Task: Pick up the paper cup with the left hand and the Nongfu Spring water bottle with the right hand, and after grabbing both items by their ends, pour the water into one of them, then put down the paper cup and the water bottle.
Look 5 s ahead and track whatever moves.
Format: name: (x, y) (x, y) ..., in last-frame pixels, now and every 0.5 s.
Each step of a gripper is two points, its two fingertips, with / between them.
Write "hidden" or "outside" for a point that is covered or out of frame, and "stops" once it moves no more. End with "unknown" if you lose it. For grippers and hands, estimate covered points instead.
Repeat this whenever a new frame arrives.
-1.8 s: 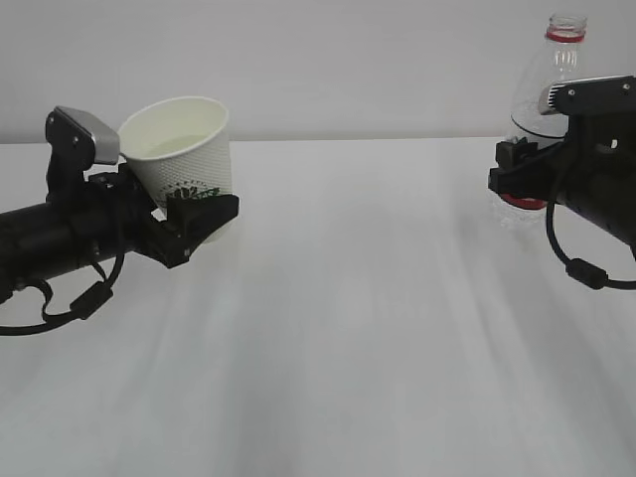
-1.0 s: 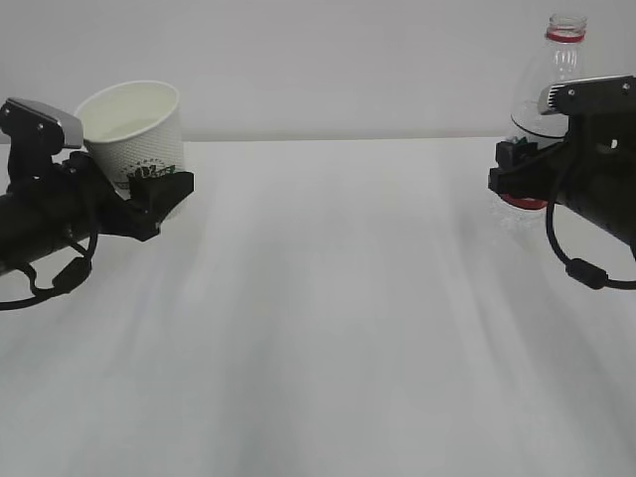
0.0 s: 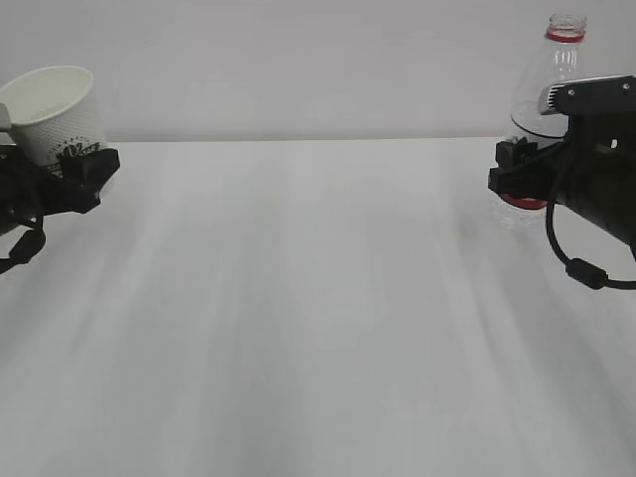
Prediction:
white paper cup with green logo: (60, 132) (48, 145) (40, 150) (41, 169) (33, 180) (29, 191) (35, 209) (39, 219) stops
robot's left gripper: (68, 151)/(108, 157) (52, 161)/(93, 164) (48, 169)/(89, 171) (50, 186)/(91, 186) (36, 202)/(78, 200) (30, 202)/(72, 199) (34, 227)/(76, 224) (37, 239)/(78, 236) (32, 234)/(82, 229) (27, 241)/(81, 235) (24, 251)/(79, 248)

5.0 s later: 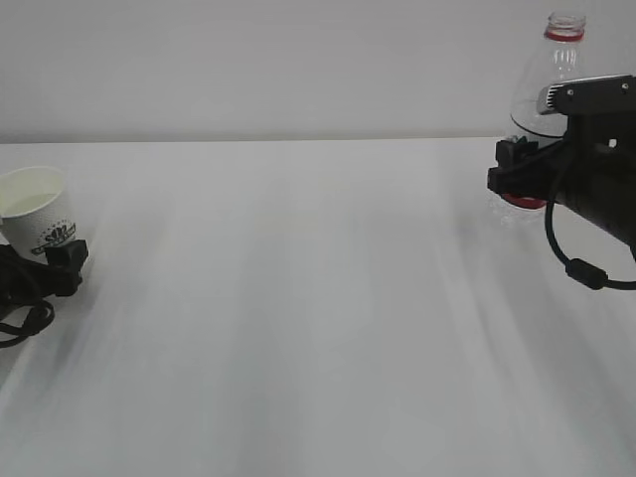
clear water bottle with red label: (539, 126) (537, 124) (535, 122) (535, 120) (532, 127) (528, 139) (522, 160) (519, 171) stops
robot's left gripper: (24, 252)/(79, 249) (19, 248)/(76, 245) (12, 231)/(70, 228) (2, 271)/(61, 267) outside/(39, 235) outside/(50, 207) (19, 201)/(72, 212) (32, 205)/(83, 218) (50, 212)/(96, 228) (51, 208)/(97, 225) (54, 210)/(100, 227)
robot's right gripper: (506, 154)/(546, 148) (503, 151)/(542, 143) (499, 150)/(545, 141) (499, 149)/(545, 140) (499, 148)/(545, 140) (493, 167)/(538, 160) (486, 193)/(529, 188) stops

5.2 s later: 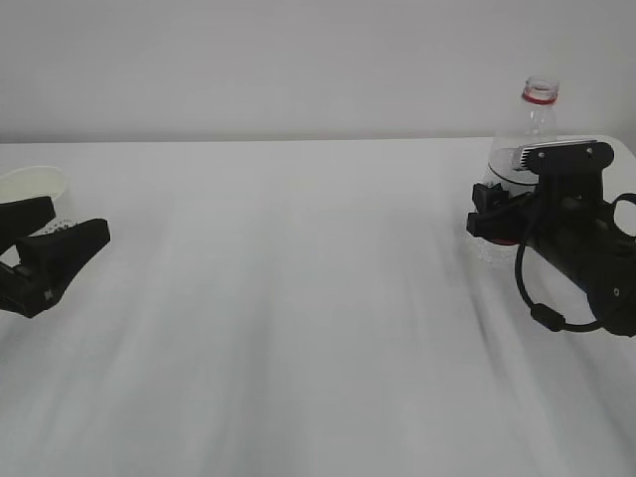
robot's left gripper: (55, 210)/(101, 228) (55, 210)/(101, 228) (55, 210)/(100, 228) (55, 210)/(100, 228) (55, 210)/(100, 228) (55, 210)/(100, 228) (30, 174)/(79, 191) outside/(14, 132) outside outside outside
robot's right gripper: (481, 195)/(524, 190) (478, 191)/(527, 185) (477, 190)/(527, 183) (478, 186)/(528, 179) (483, 198)/(535, 190) (487, 203)/(540, 194) (507, 191)/(564, 181) (521, 168)/(581, 158) (542, 141)/(606, 128) (572, 124)/outside (605, 120)/outside

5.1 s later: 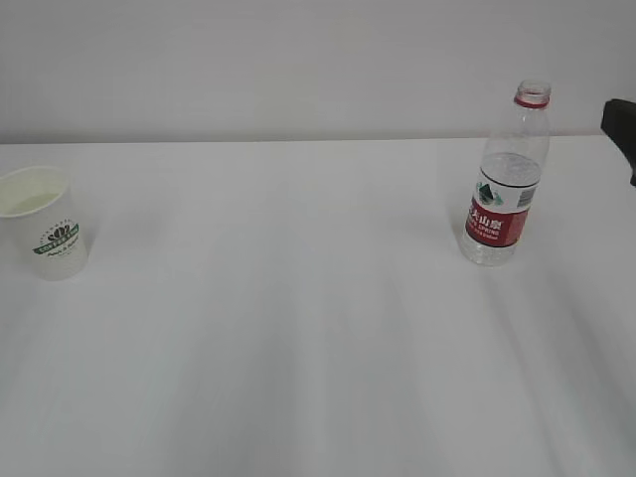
robot's right gripper: (611, 119)/outside outside outside outside outside outside outside stops

